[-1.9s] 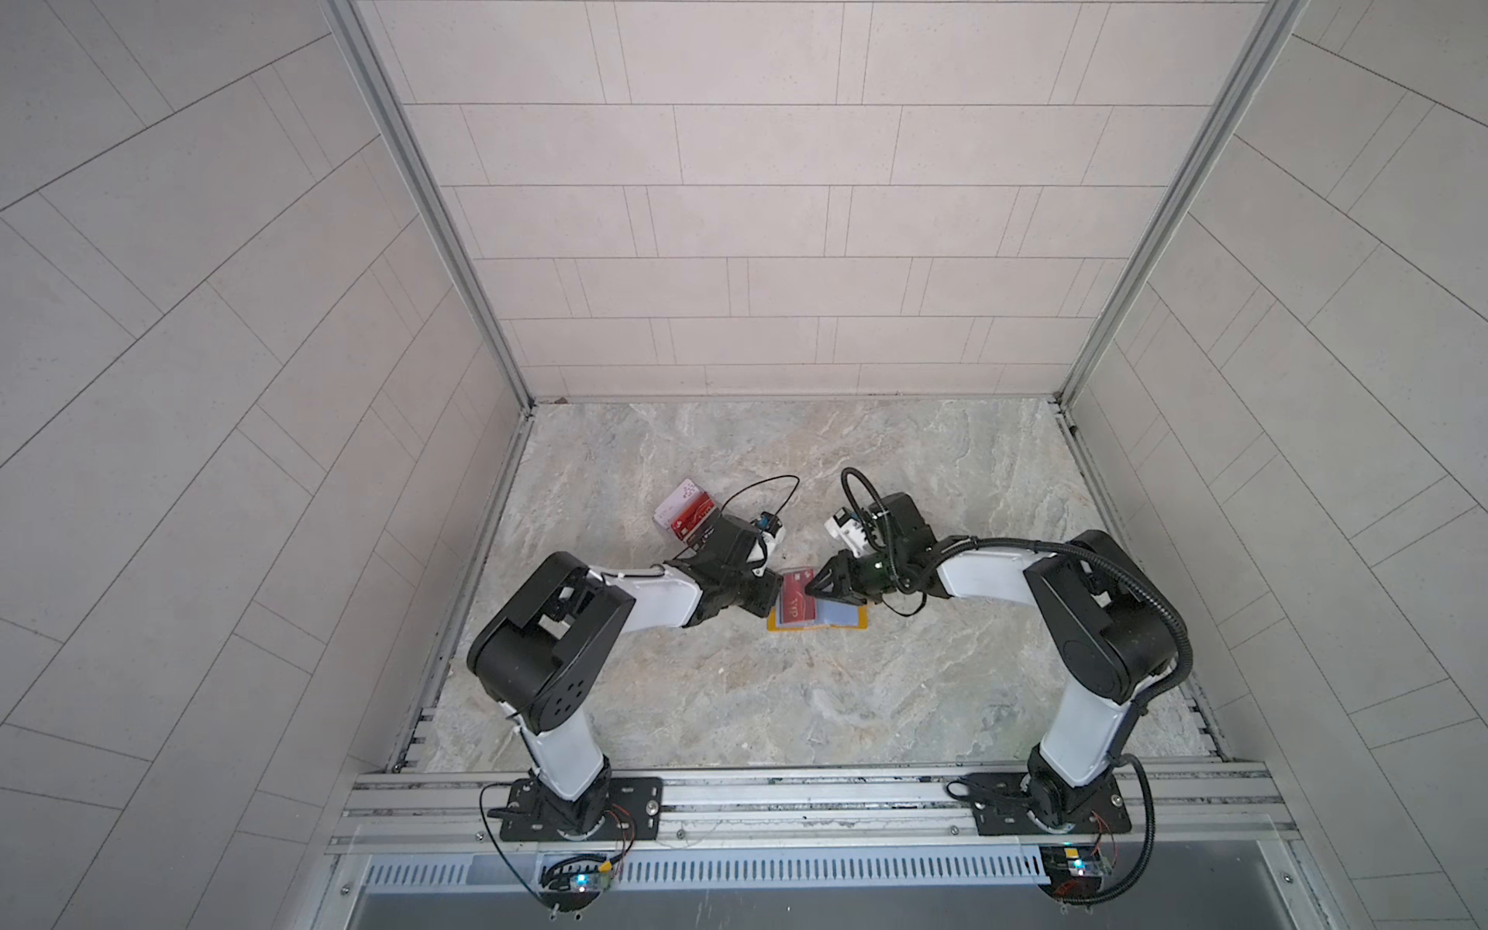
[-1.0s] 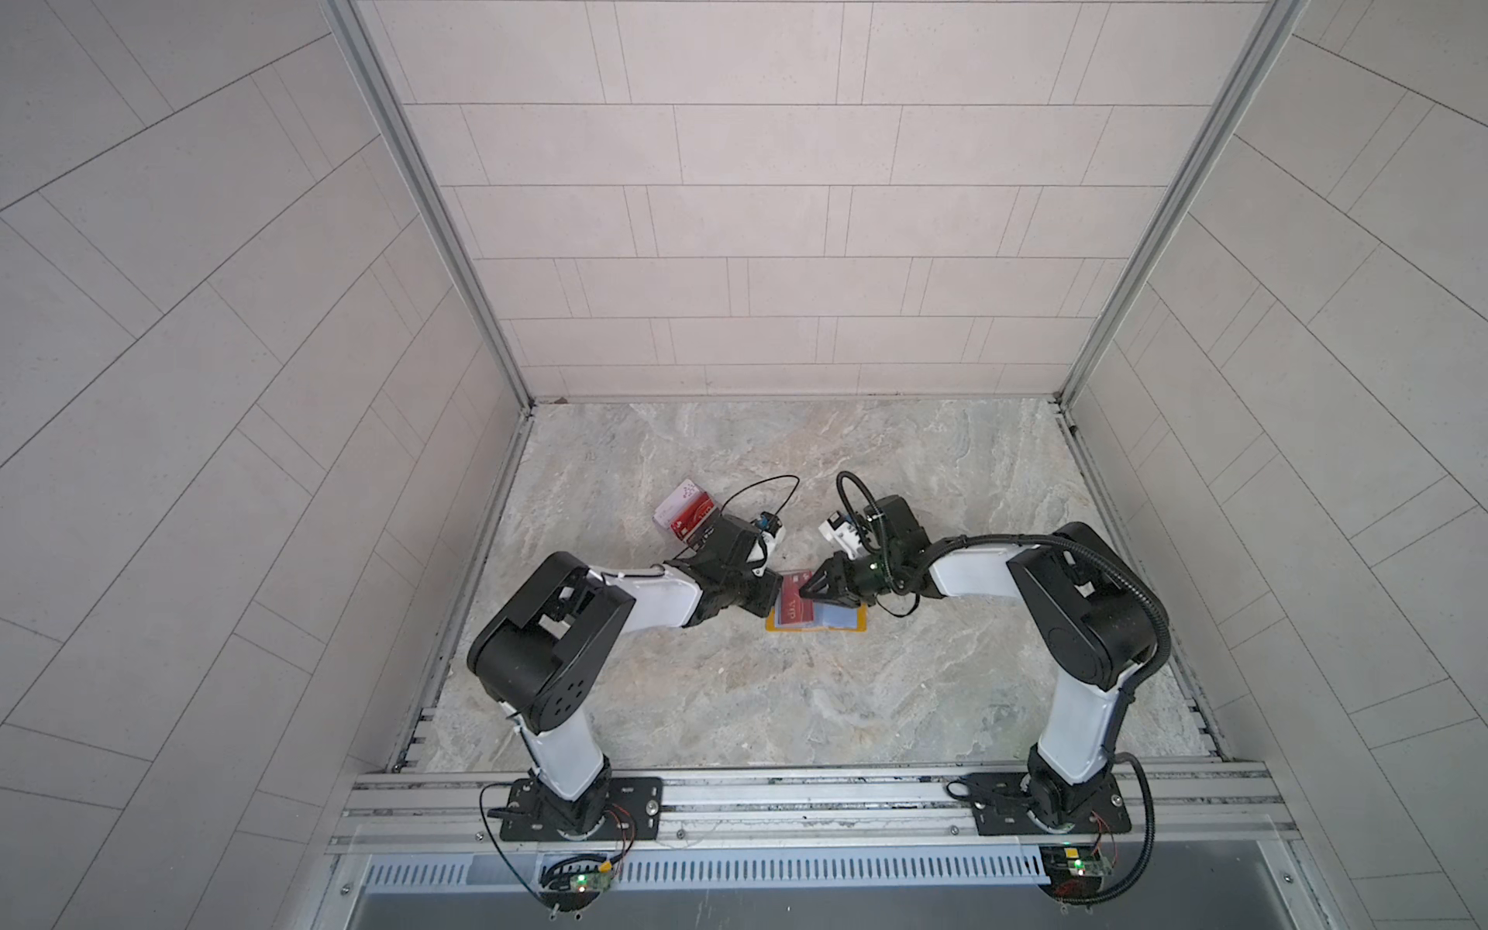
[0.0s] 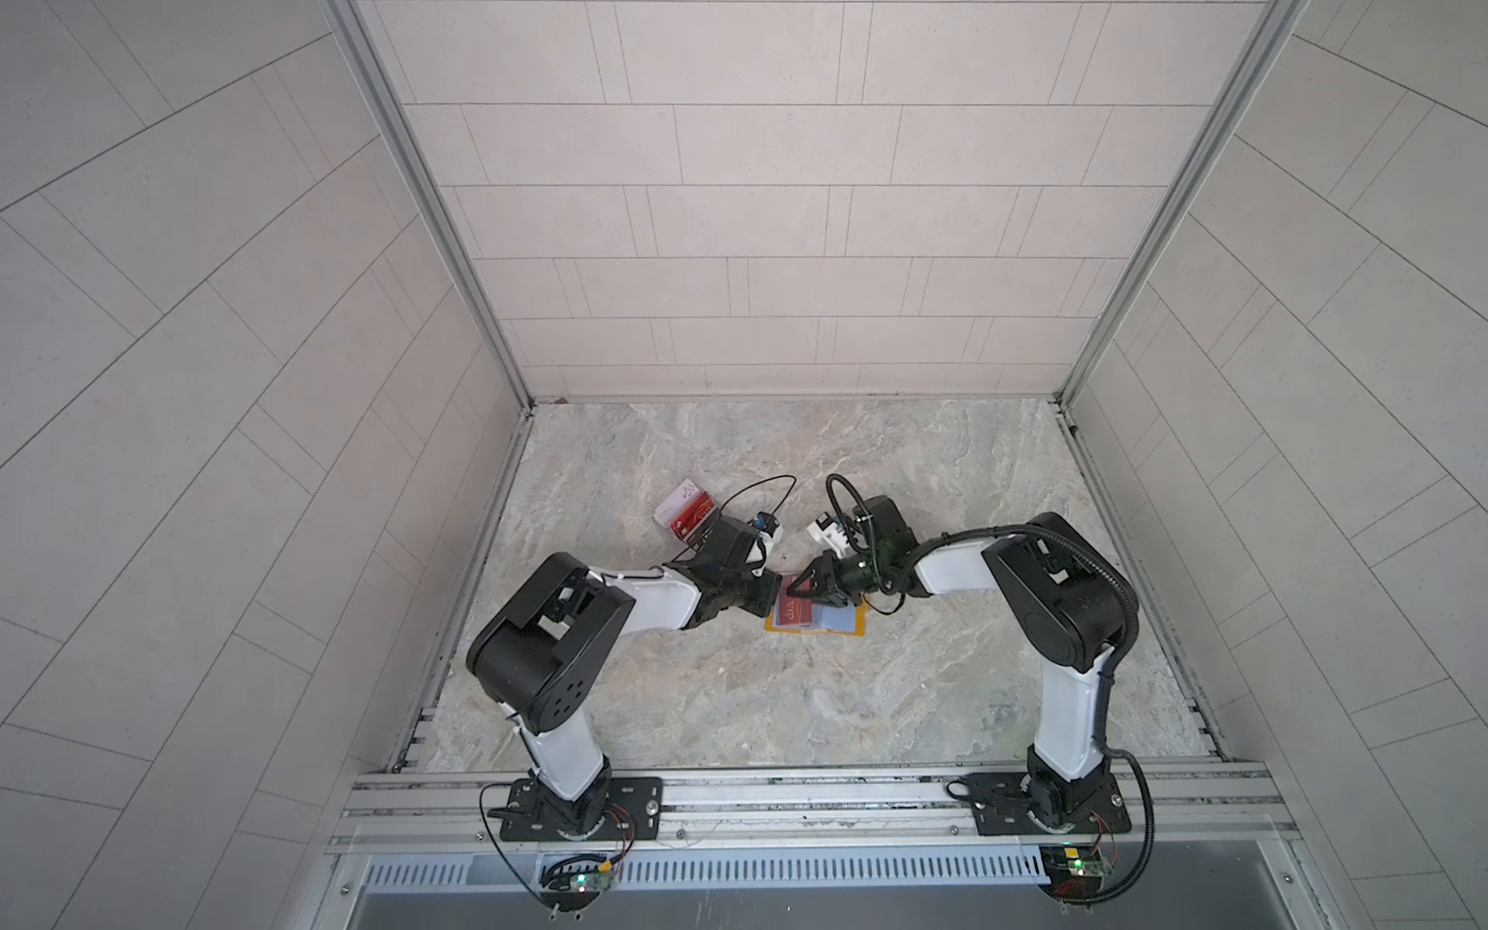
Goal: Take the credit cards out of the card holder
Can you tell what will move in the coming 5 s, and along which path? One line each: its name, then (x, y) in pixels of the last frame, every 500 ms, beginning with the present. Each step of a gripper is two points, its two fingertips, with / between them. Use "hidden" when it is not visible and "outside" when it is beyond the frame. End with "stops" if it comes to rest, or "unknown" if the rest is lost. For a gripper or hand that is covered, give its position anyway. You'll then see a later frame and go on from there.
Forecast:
red credit card: (795, 600) (800, 596) (805, 594) (810, 594) (815, 595) (821, 597) (831, 595) (844, 585) (842, 573) (824, 584) (807, 603)
left gripper: (772, 602)/(770, 607) (774, 602)/(771, 607) (774, 602)/(772, 607) (774, 602)/(772, 607) (774, 602)/(772, 607) (774, 604)/(772, 609) (776, 604)/(771, 615) (782, 606)/(772, 623) (796, 585)/(783, 603) stops
right gripper: (786, 591)/(790, 595) (793, 587)/(796, 592) (801, 583)/(804, 587) (809, 581)/(811, 586) (816, 584)/(818, 588) (824, 584)/(827, 588) (836, 581)/(838, 585) (847, 571)/(850, 575) (845, 559)/(848, 564) (829, 569)/(831, 573) (811, 587)/(814, 591)

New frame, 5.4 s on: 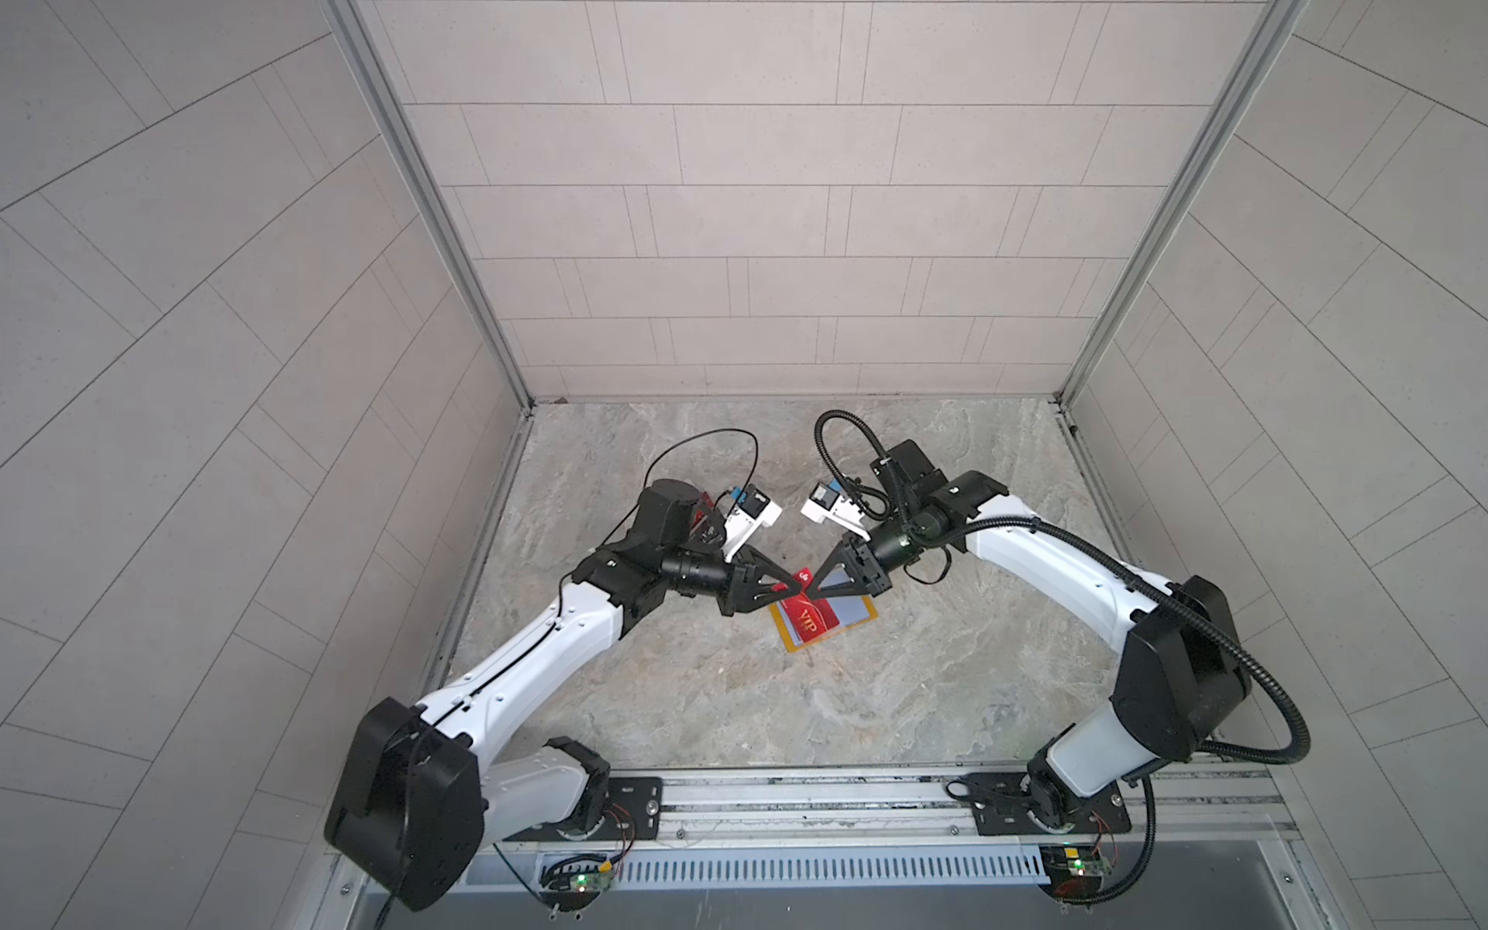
red credit card: (807, 604) (807, 604) (803, 562) (805, 529) (810, 513) (813, 508) (810, 504) (810, 507) (813, 529) (801, 580) (790, 605)
left gripper: (802, 584)/(795, 593) (800, 584)/(797, 588) (792, 545)/(792, 549) (789, 515)/(789, 520) (791, 501)/(791, 506) (793, 497)/(793, 502) (793, 494)/(793, 500) (787, 502)/(789, 511) (777, 532)/(773, 543) (774, 568)/(765, 585) (783, 595)/(772, 613)
right gripper: (811, 591)/(814, 595) (809, 586)/(811, 593) (821, 565)/(823, 574) (823, 538)/(823, 542) (825, 519)/(825, 524) (823, 514)/(823, 518) (823, 514)/(823, 518) (825, 516)/(825, 521) (831, 532)/(831, 537) (821, 578)/(823, 583) (811, 601)/(813, 606)

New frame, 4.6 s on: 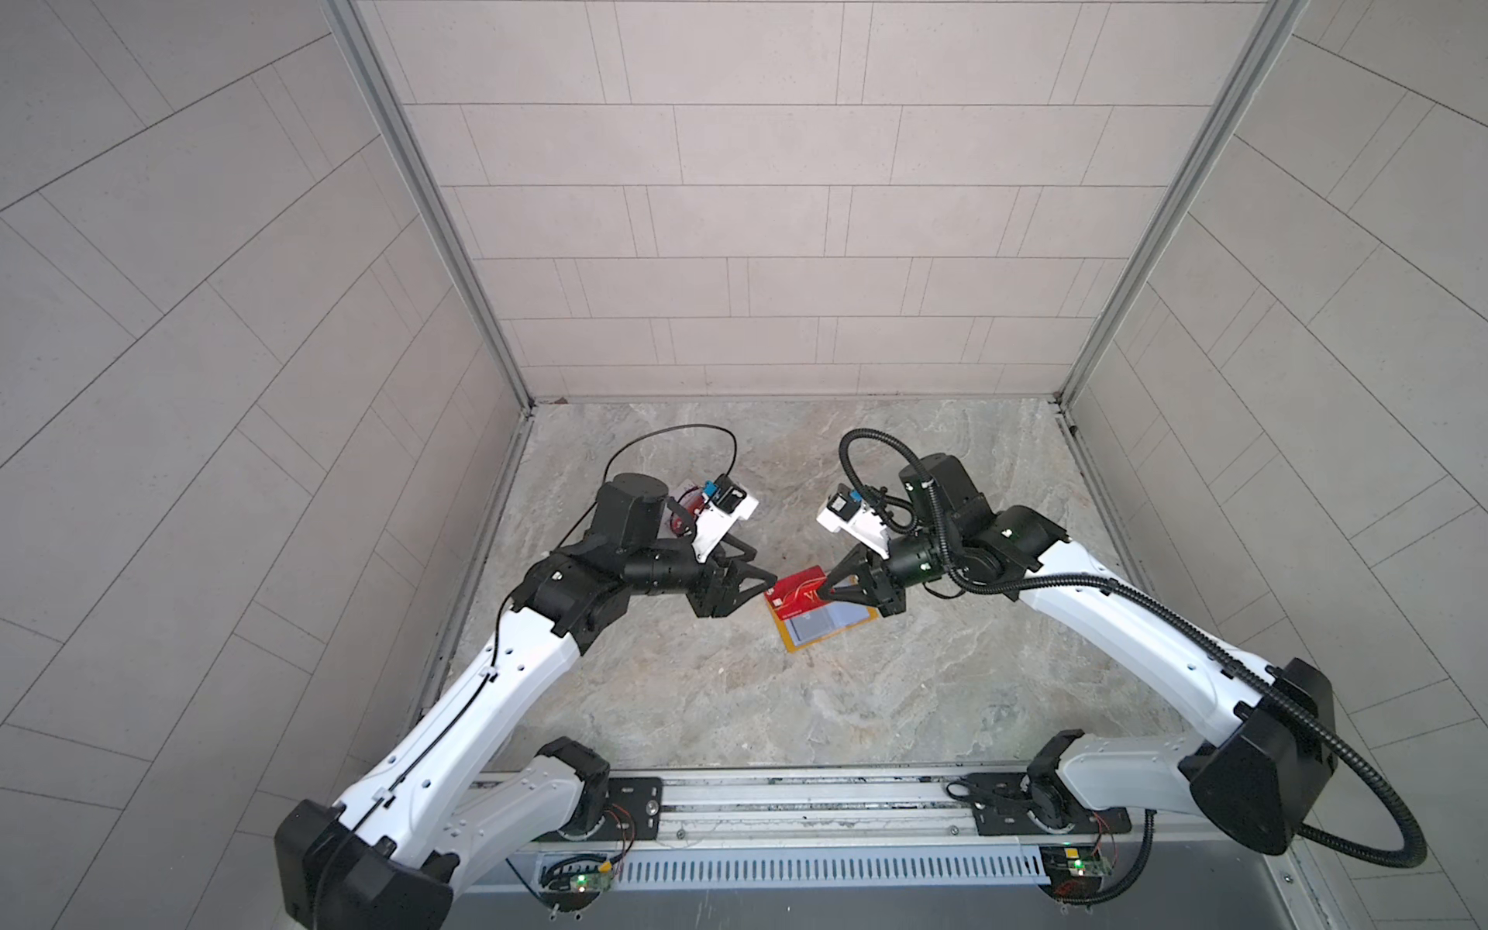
red credit card: (797, 591) (788, 609) (787, 615) (785, 619) (783, 619) (773, 604) (738, 558) (710, 519) (699, 506) stops
left gripper: (774, 574)/(765, 593) (786, 600)/(774, 618) (790, 607)/(781, 618) (792, 612)/(786, 618) (789, 611)/(784, 617) (775, 596)/(771, 603) (740, 555)/(735, 562) (715, 525)/(710, 532) (704, 515)/(699, 522) stops
right gripper: (818, 588)/(821, 593) (809, 604)/(811, 609) (808, 609)/(810, 614) (808, 612)/(810, 617) (809, 606)/(813, 615) (815, 580)/(816, 598) (829, 564)/(829, 583) (840, 560)/(847, 580) (847, 560)/(857, 581) stops

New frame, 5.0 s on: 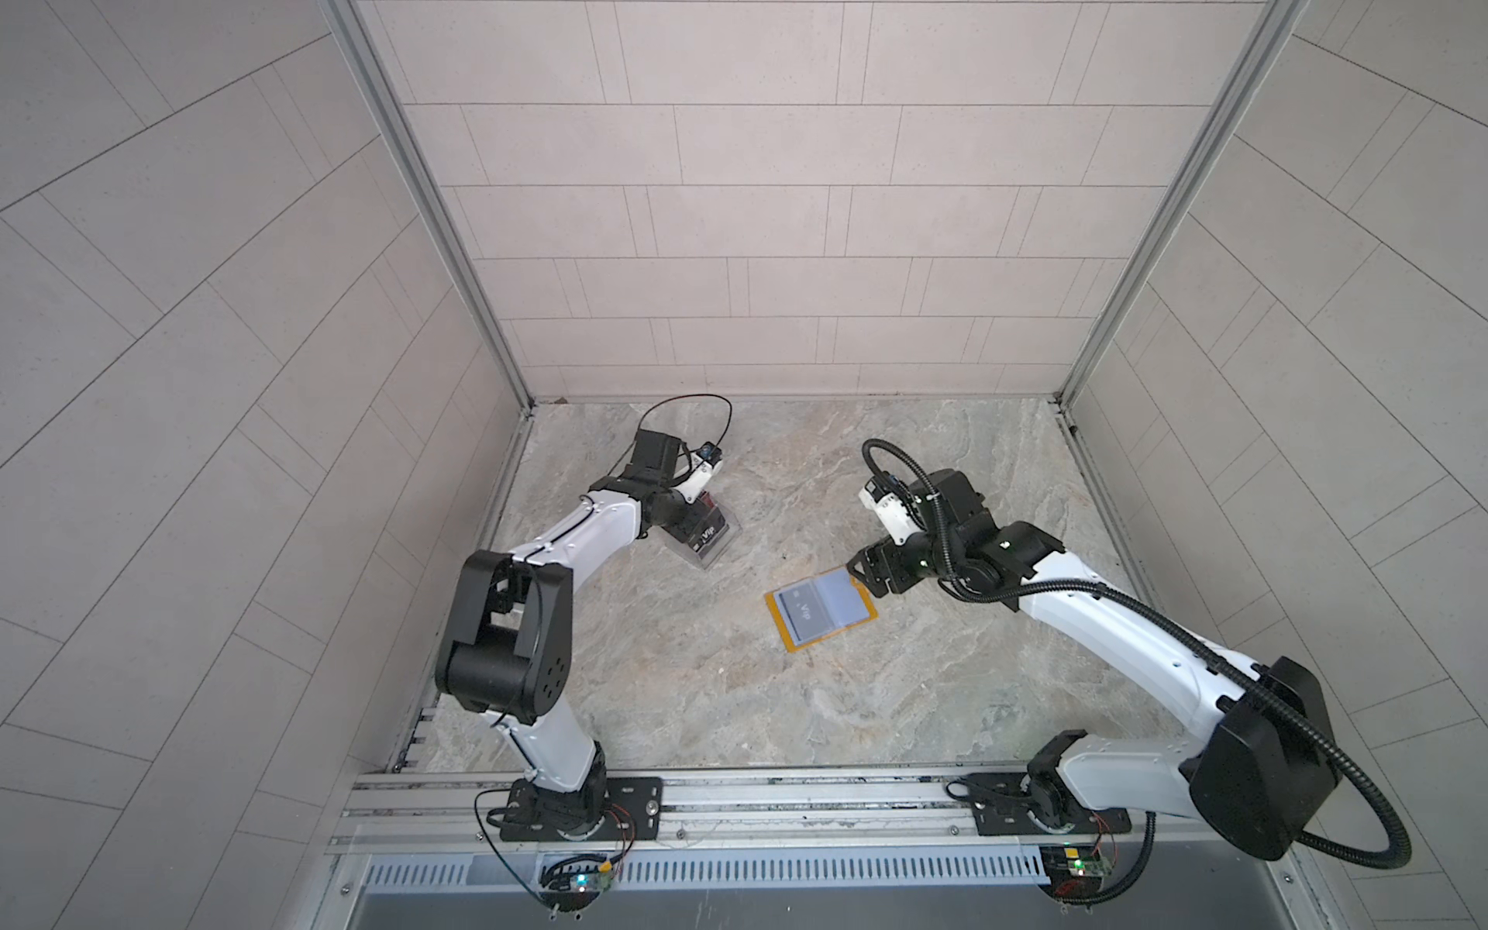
left gripper: (700, 511)/(695, 518) (700, 513)/(695, 520) (700, 514)/(695, 521) (701, 513)/(694, 521) (703, 508)/(689, 523) (698, 503)/(682, 519) (699, 505)/(683, 522) (727, 545)/(711, 565) (757, 581)/(743, 602) (774, 598)/(763, 617) (779, 608)/(770, 622)
right gripper: (851, 560)/(860, 581) (851, 560)/(862, 583) (851, 561)/(863, 584) (853, 563)/(865, 586) (853, 563)/(865, 586) (853, 563)/(865, 586) (852, 564)/(864, 587) (845, 573)/(857, 597) (834, 587)/(846, 610) (825, 596)/(839, 620) (820, 599)/(834, 622)

